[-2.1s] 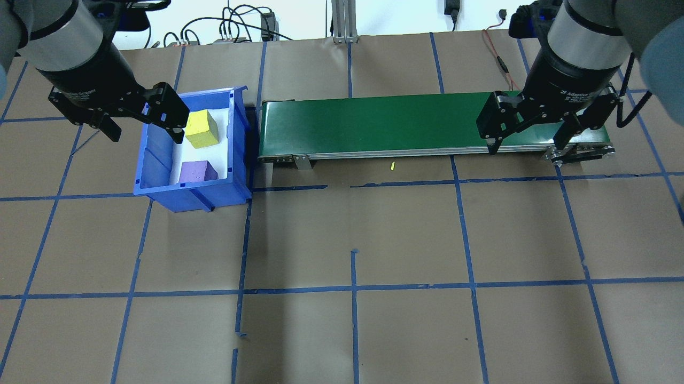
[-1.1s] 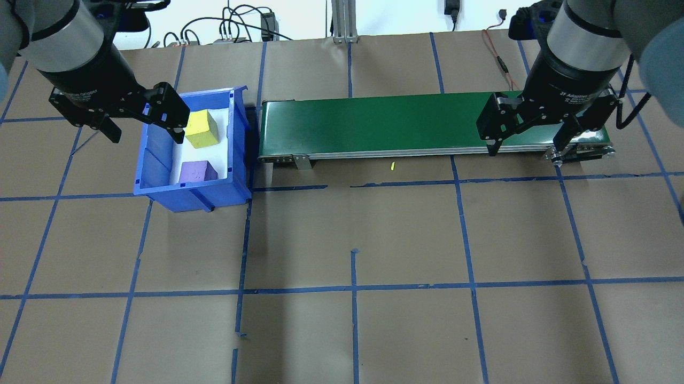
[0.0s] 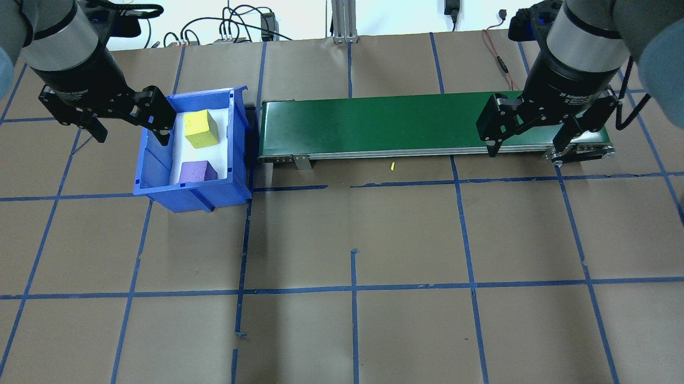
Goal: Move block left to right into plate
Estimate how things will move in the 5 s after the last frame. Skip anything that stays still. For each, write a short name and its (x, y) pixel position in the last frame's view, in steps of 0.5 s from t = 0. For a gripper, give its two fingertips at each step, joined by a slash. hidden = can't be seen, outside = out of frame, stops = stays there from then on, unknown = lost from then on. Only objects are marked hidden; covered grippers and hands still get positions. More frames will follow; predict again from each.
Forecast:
yellow block: (201, 129) (201, 129) (201, 129) (201, 129) (200, 130) (195, 128) (204, 114) (259, 113) (283, 118) (298, 122) (311, 120)
robot's left gripper: (107, 137)/(165, 140) (139, 119)/(187, 119) (166, 121)/(207, 120) (172, 122)/(210, 119) (190, 127)/(208, 125) (194, 127)/(204, 126) (200, 109)/(212, 109) (256, 109)/(271, 110) (269, 112)/(306, 113) (267, 110)/(306, 110) (210, 108)/(253, 108)

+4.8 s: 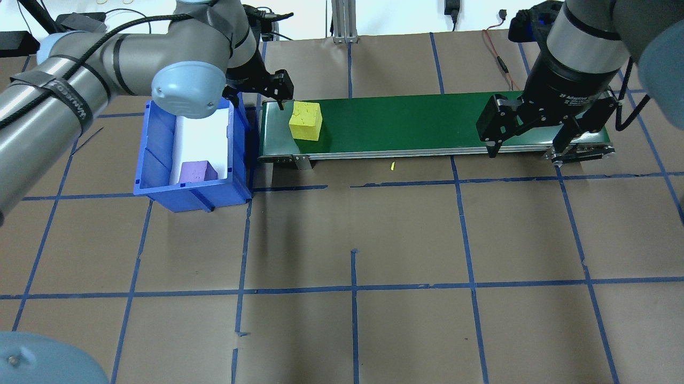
yellow block: (306, 121) (319, 120) (333, 119) (347, 119) (362, 118) (376, 118) (391, 117) (406, 117) (421, 117) (472, 102) (591, 97)
purple block: (198, 176) (198, 176) (198, 176) (198, 176) (198, 176) (196, 170) (188, 151) (185, 127) (205, 115) (242, 114) (271, 115)
robot's left gripper: (239, 104)/(281, 105) (178, 121)/(220, 119) (173, 157)/(212, 153) (182, 172)/(218, 168) (189, 177)/(217, 174) (198, 171)/(209, 170) (189, 149)/(200, 148) (176, 118)/(188, 117) (202, 109)/(214, 108) (241, 108)/(253, 106) (269, 111)/(281, 109)
robot's right gripper: (493, 151)/(554, 147) (493, 151)/(554, 147) (492, 152)/(554, 148) (478, 154)/(536, 152) (436, 111)/(482, 117) (414, 87)/(453, 100) (403, 86)/(440, 103) (399, 89)/(434, 107) (412, 113)/(426, 118) (450, 104)/(462, 103) (578, 95)/(588, 89)

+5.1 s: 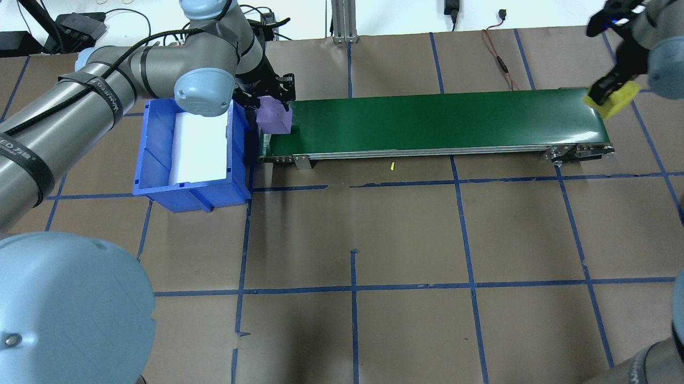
purple block: (275, 115) (287, 120) (302, 120) (316, 119) (332, 119) (346, 118) (360, 117) (374, 117) (389, 116) (402, 116) (418, 115)
robot's left gripper: (268, 111)/(286, 108) (266, 113)/(303, 108) (237, 102)/(279, 99) (145, 111)/(201, 107) (115, 120)/(175, 118) (117, 119)/(177, 117) (119, 120)/(179, 117) (117, 120)/(177, 117) (116, 124)/(177, 121) (117, 126)/(178, 122) (120, 128)/(180, 125)
robot's right gripper: (600, 100)/(611, 93) outside outside outside (627, 160)/(668, 152) (510, 118)/(552, 119) (436, 102)/(476, 112) (402, 97)/(438, 113) (396, 95)/(431, 112) (395, 99)/(429, 115) (401, 114)/(417, 121)

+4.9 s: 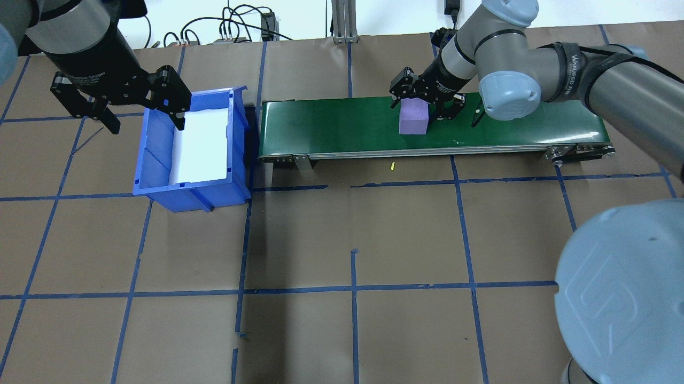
purple block: (414, 116) (449, 106) (534, 101) (648, 132) hidden hidden hidden hidden hidden hidden hidden
robot's right gripper: (399, 111)/(419, 120) (430, 119)/(443, 120) (511, 104)/(526, 99) (650, 143)/(667, 136) outside outside outside outside (628, 154)/(669, 142) (506, 106)/(556, 102) (441, 98)/(499, 98)

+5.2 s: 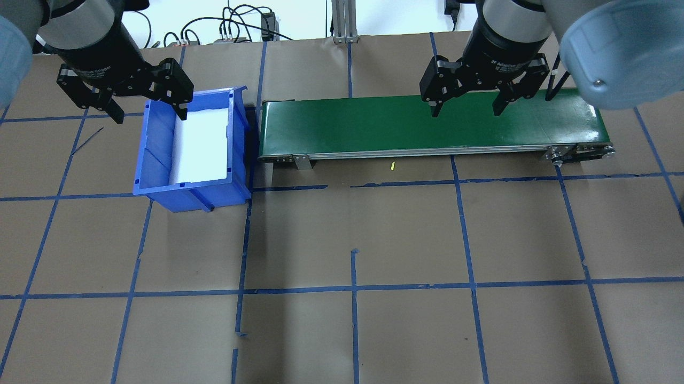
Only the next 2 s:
robot's right gripper: (437, 111)/(495, 110) (461, 130)/(517, 122) (474, 132)/(530, 124) stops

